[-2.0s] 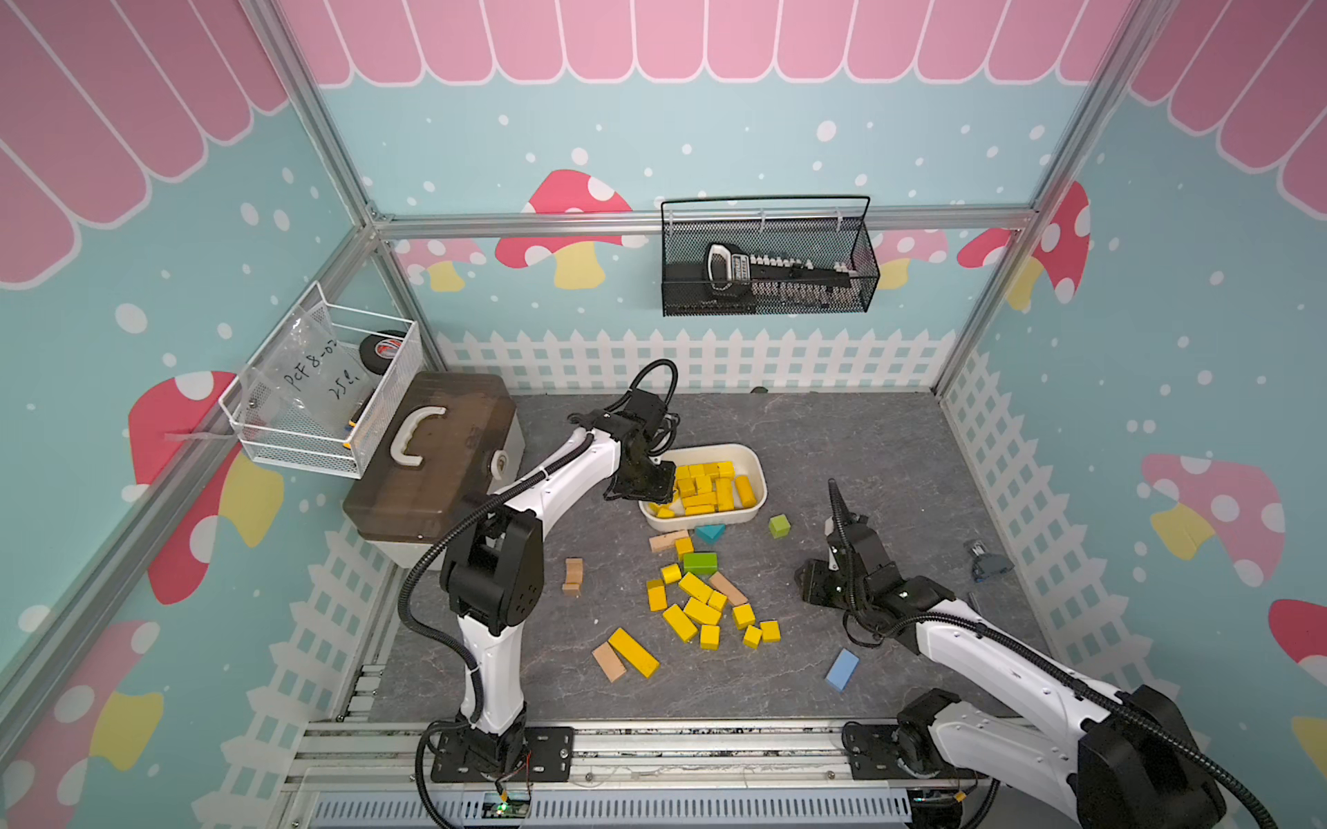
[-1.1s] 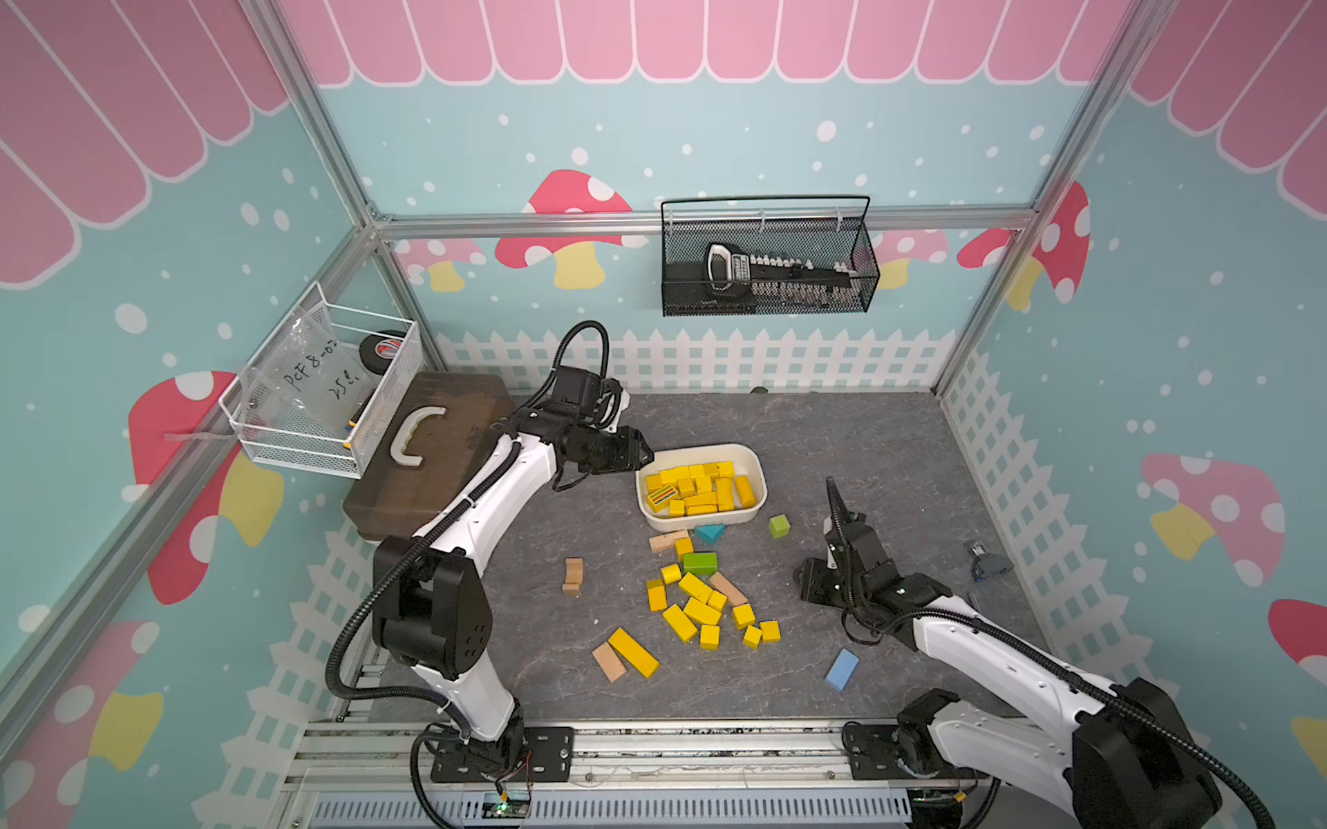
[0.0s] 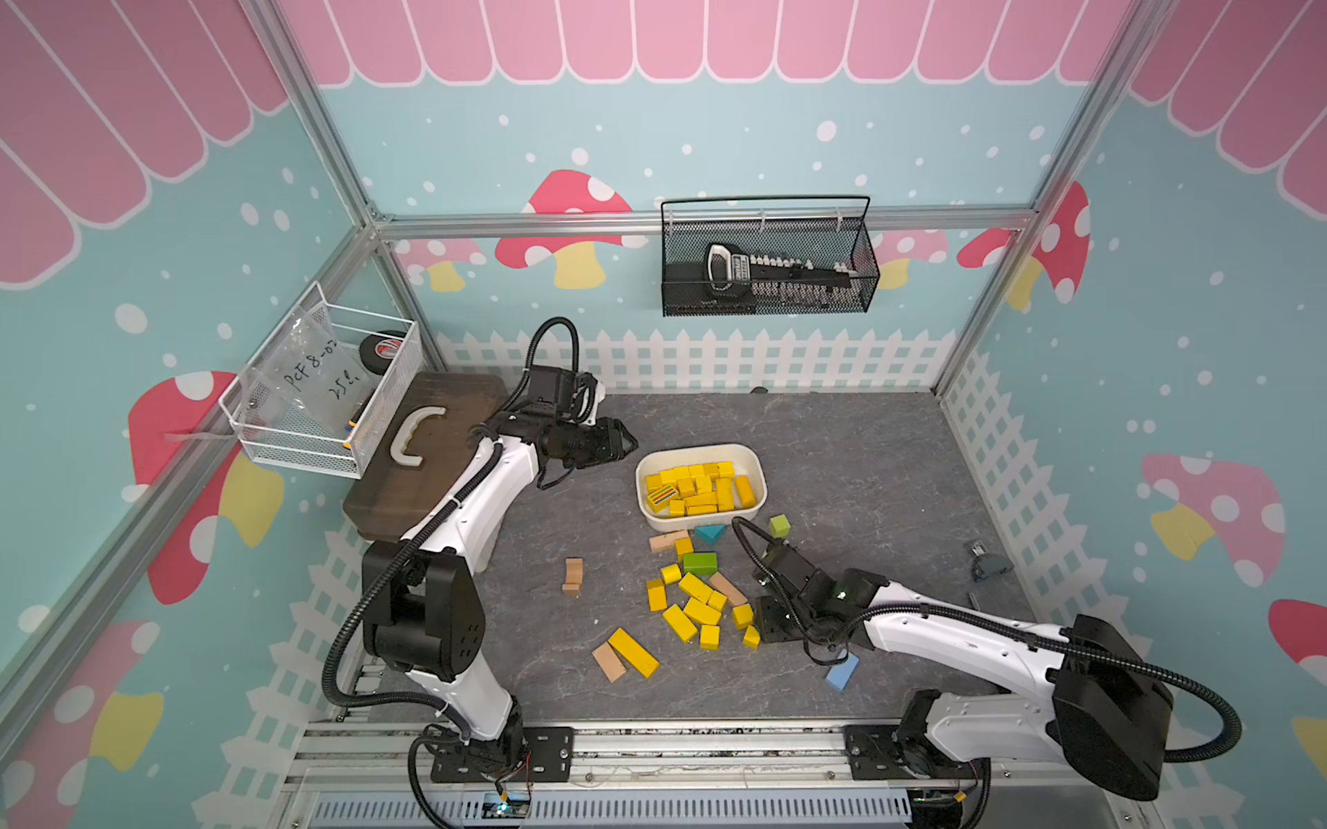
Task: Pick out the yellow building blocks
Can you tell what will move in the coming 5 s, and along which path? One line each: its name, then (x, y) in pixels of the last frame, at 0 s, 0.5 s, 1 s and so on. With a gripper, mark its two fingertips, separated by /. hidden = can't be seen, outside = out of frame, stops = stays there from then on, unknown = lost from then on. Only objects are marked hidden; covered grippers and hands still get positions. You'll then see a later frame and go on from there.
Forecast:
yellow cube: (751, 636) hidden (746, 620) (746, 613) stops
robot's right gripper: (755, 622)/(781, 619) (752, 645)/(780, 639) (758, 630)/(786, 626) (757, 626)/(781, 623) (759, 626)/(779, 623) (760, 625)/(778, 623) (761, 622)/(773, 621) (758, 625)/(776, 622) (754, 630)/(774, 627) (756, 627)/(771, 624) (738, 522)/(754, 520)

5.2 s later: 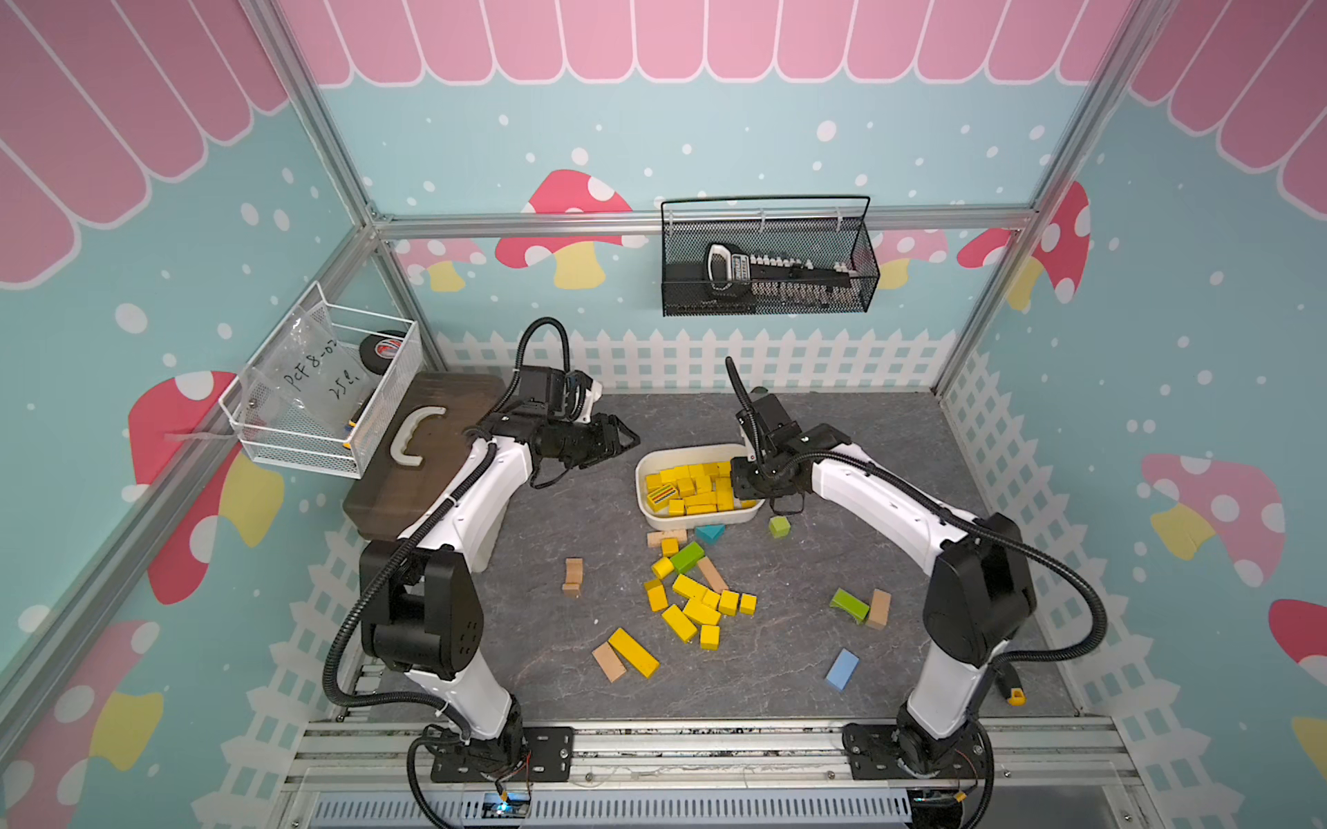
robot's right gripper: (737, 486)/(752, 485) (728, 460)/(743, 459) (731, 452)/(750, 450) (721, 477)/(745, 475) (643, 484)/(675, 473) (633, 489)/(665, 473) (655, 474)/(684, 460) (648, 478)/(677, 466) (652, 480)/(682, 468) (695, 481)/(734, 470) (769, 543)/(812, 552)

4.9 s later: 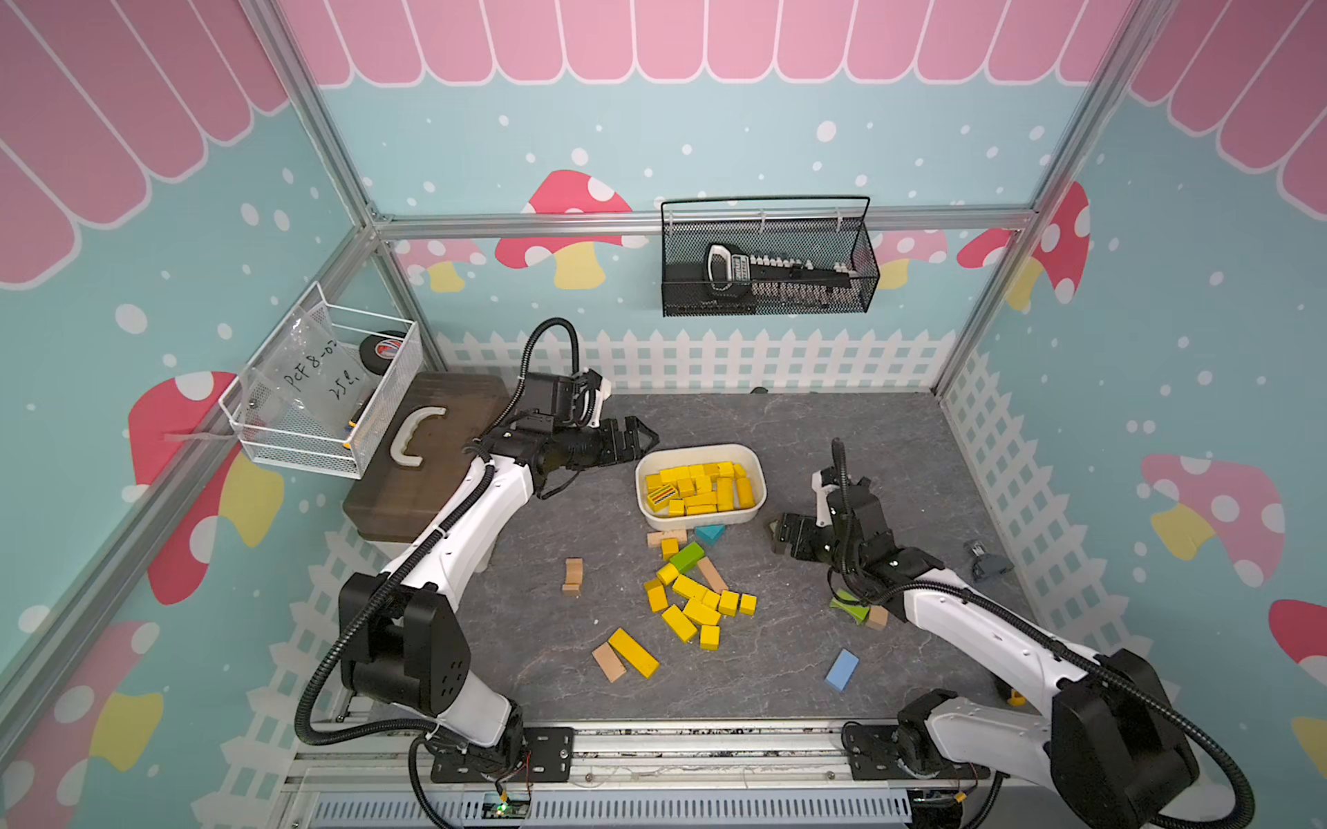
robot's left gripper: (616, 448)/(656, 439) (629, 462)/(672, 460) (656, 510)/(694, 512) (648, 536)/(684, 536) (651, 536)/(682, 536) (654, 540)/(681, 541) (647, 545)/(669, 546) (631, 547)/(652, 547) stops
robot's right gripper: (765, 522)/(810, 529) (771, 570)/(810, 581) (778, 566)/(814, 575) (781, 567)/(817, 576) (783, 577)/(822, 588) stops

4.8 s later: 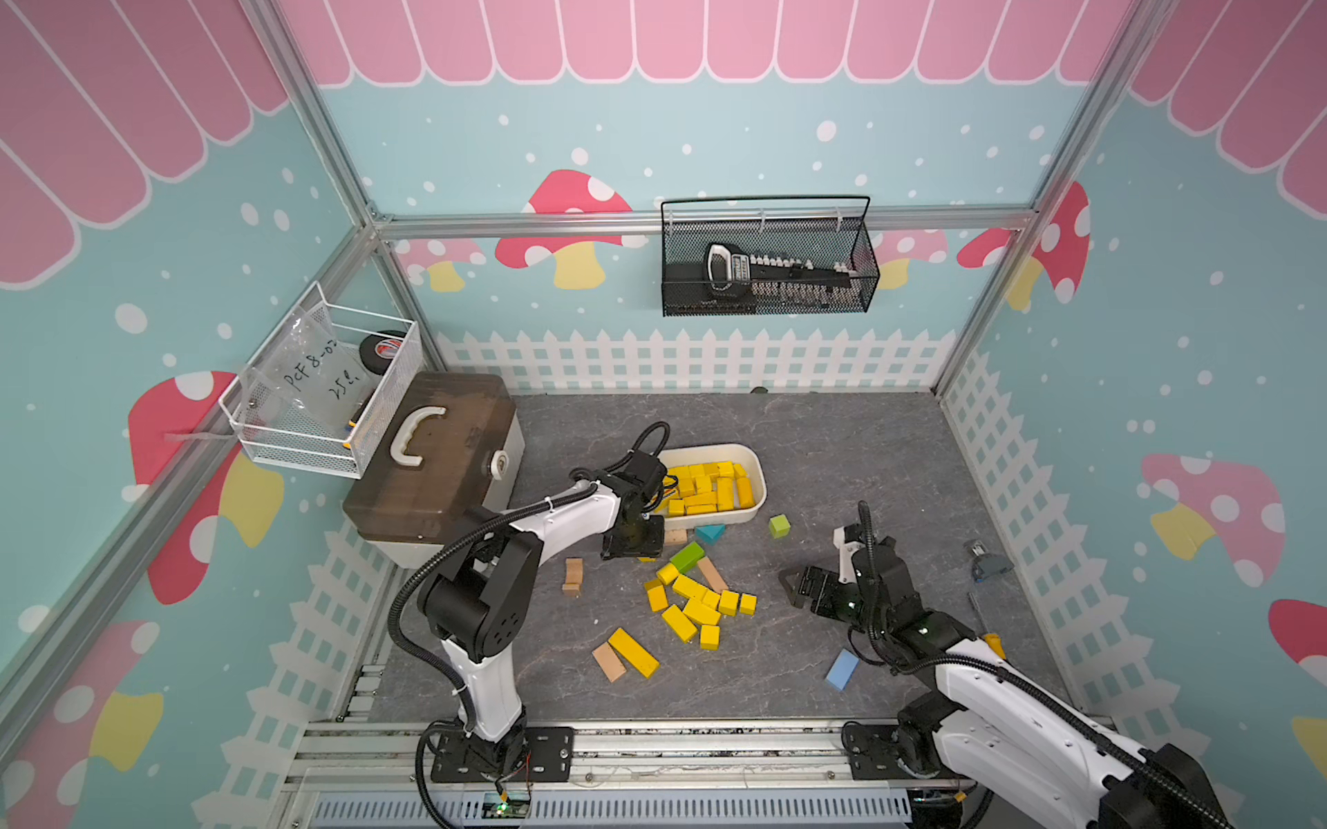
orange-yellow cube: (647, 555) (647, 555) hidden hidden hidden hidden hidden (713, 479) stops
robot's left gripper: (635, 552)/(657, 552) (638, 553)/(656, 553) (641, 552)/(656, 552) (661, 493)/(678, 493) (686, 483)/(702, 483) (723, 467)/(740, 466) (706, 492)/(725, 492) (689, 502)/(708, 503) (688, 481)/(707, 482) stops
robot's right gripper: (781, 575)/(821, 587) (781, 575)/(821, 587) (781, 574)/(821, 587) (783, 572)/(822, 584) (779, 577)/(820, 589) (774, 573)/(815, 584) (772, 572)/(813, 583) (748, 579)/(777, 582) (741, 586)/(760, 585) stops

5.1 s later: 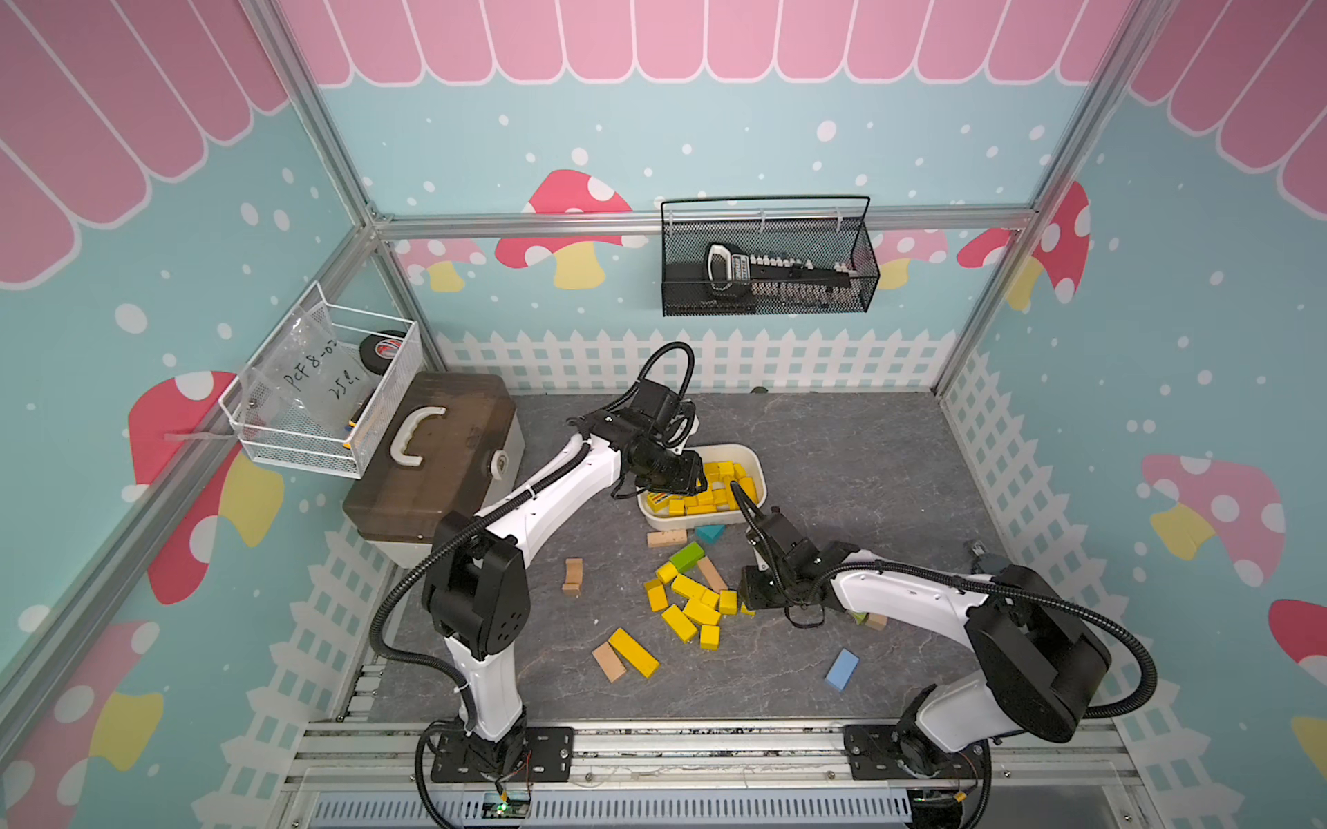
yellow cube: (746, 603) hidden hidden hidden hidden hidden hidden hidden (699, 470) stops
robot's right gripper: (739, 593)/(757, 592) (740, 596)/(758, 594) (743, 601)/(756, 600) (744, 600)/(755, 599) (755, 589)/(766, 588) (758, 493)/(769, 493) (727, 469)/(737, 469) (712, 474)/(722, 474) (710, 471)/(721, 470) (707, 469)/(727, 469) (724, 489)/(743, 489)

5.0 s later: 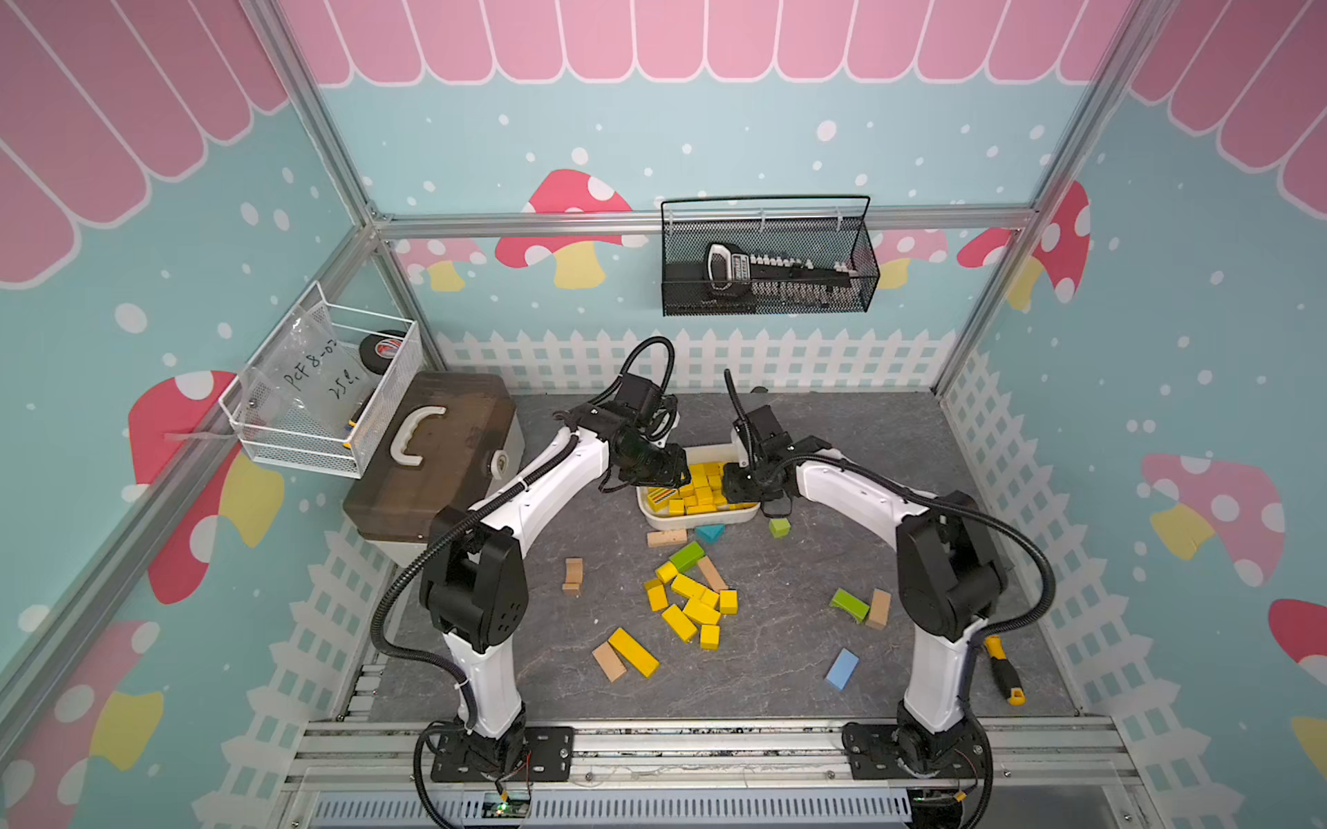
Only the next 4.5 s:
robot's left gripper: (666, 479)/(689, 480) (683, 491)/(706, 494) (723, 531)/(746, 544) (728, 569)/(747, 586) (720, 580)/(740, 602) (722, 584)/(741, 607) stops
robot's right gripper: (724, 489)/(743, 489) (776, 564)/(795, 564) (783, 579)/(804, 581) (802, 576)/(824, 580) (808, 577)/(832, 583) stops

